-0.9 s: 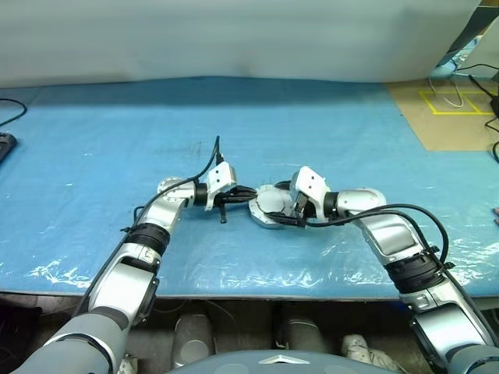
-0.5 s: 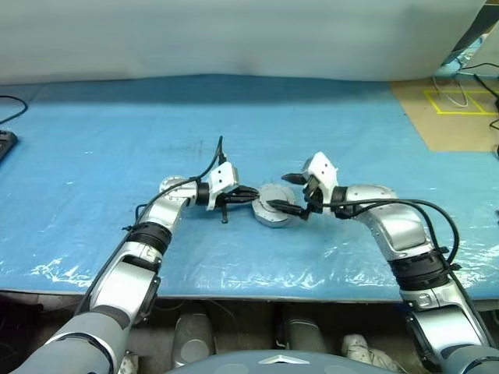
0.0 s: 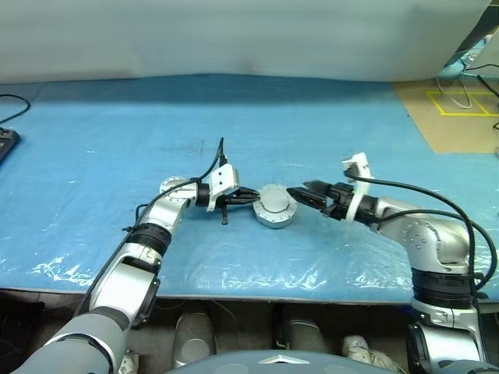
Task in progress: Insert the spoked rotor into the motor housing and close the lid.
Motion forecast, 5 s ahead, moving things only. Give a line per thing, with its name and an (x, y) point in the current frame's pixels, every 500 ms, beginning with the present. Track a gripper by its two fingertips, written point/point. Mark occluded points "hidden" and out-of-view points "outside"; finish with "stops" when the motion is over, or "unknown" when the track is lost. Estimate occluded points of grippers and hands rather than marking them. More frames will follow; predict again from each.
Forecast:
round silver motor housing with lid: (275, 206) (274, 205) (271, 204) (268, 201) (261, 183) (253, 165) (247, 153) (246, 153) (244, 150) (240, 150) (215, 152)
left gripper: (260, 193)/(260, 198) (257, 194)/(258, 199) (255, 194)/(255, 199) (253, 192)/(253, 197) (246, 176)/(245, 183) (240, 159)/(238, 169) (241, 143)/(236, 157) (257, 147)/(250, 159) (253, 142)/(247, 154) (248, 142)/(243, 153) (217, 141)/(214, 154)
right gripper: (287, 189)/(303, 183) (291, 206)/(299, 217) (285, 206)/(290, 216) (279, 204)/(284, 213) (272, 187)/(276, 197) (265, 170)/(269, 180) (260, 158)/(264, 168) (260, 158)/(264, 168) (257, 154)/(260, 165) (259, 150)/(263, 161) (261, 154)/(266, 165)

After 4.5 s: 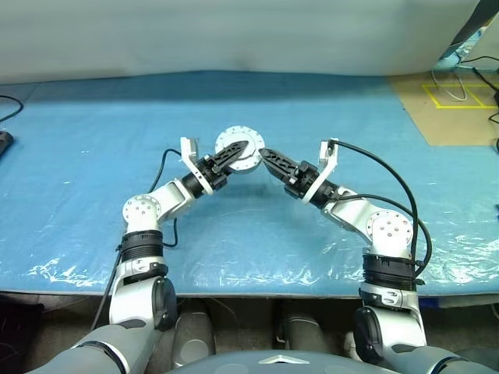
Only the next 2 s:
round silver motor housing with lid: (240, 150) (215, 152) (189, 155) (178, 156) (176, 156)
left gripper: (248, 142)/(243, 153) (217, 141)/(214, 154) (187, 139)/(185, 154) (165, 139)/(149, 147) (166, 143)/(119, 145)
right gripper: (259, 150)/(263, 161) (261, 154)/(266, 165) (263, 159)/(269, 169) (274, 164)/(288, 170) (307, 165)/(340, 165)

